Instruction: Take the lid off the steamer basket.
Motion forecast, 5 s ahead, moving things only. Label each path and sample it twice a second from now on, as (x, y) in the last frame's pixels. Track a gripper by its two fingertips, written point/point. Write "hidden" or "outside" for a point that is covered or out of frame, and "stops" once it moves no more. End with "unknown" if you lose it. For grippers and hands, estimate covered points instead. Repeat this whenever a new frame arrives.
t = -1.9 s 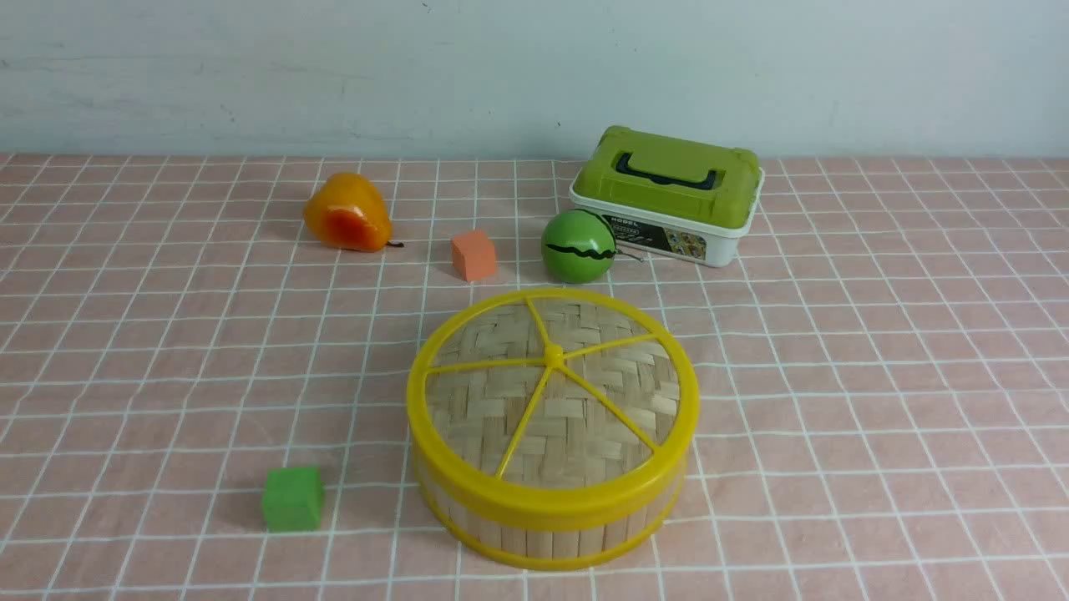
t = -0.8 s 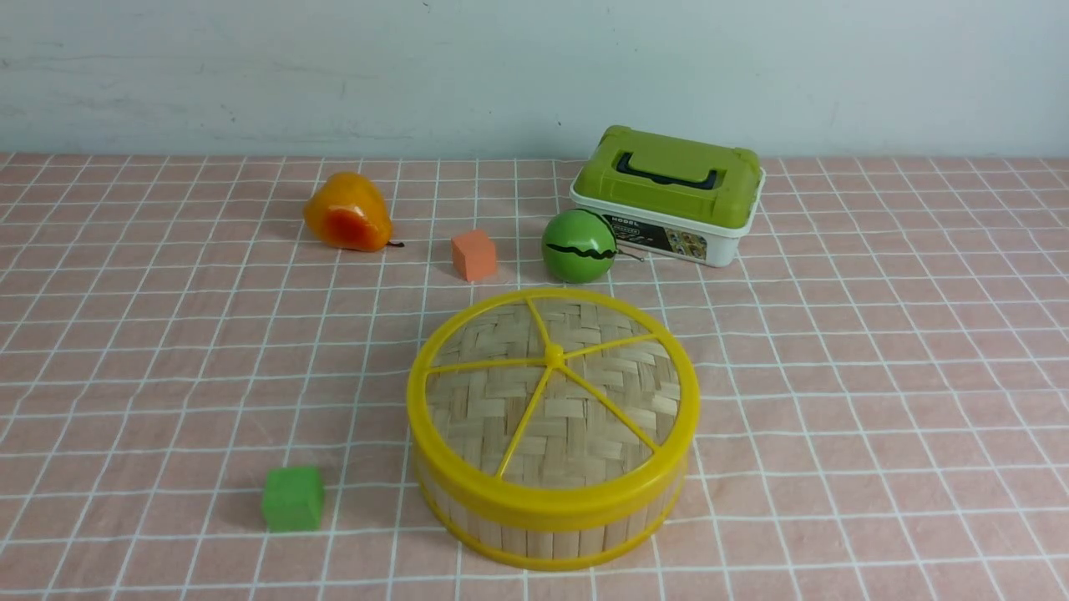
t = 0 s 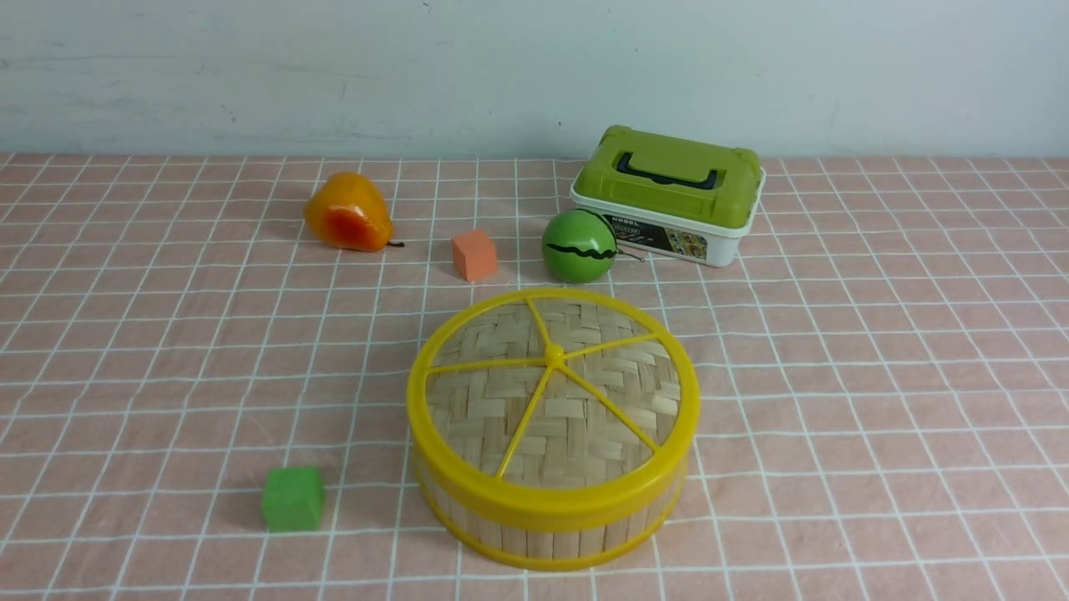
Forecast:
woven steamer lid with yellow rim: (553, 402) (553, 402) (553, 402) (553, 402) (553, 402) (553, 402) (553, 402) (553, 402) (622, 325) (934, 204) (932, 415)
robot's right gripper: outside outside outside outside (914, 387)/(916, 385) (657, 285)/(669, 277) (508, 330)/(558, 308) (509, 351)/(530, 342) (541, 240)/(552, 235) (896, 120)/(910, 119) (889, 343)/(901, 343)

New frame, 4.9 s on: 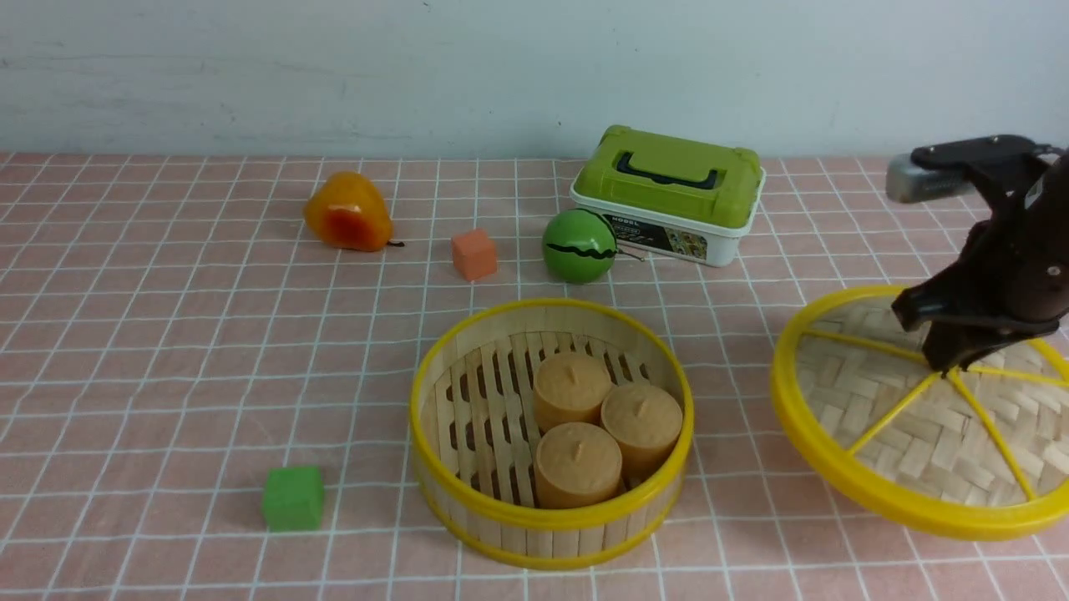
woven steamer lid with yellow rim: (940, 411) (897, 432) (870, 444) stops
robot's right gripper: (906, 335)/(919, 335) (851, 369)/(864, 369) (835, 374)/(873, 375) (1011, 230)/(1057, 230) outside outside outside outside outside stops

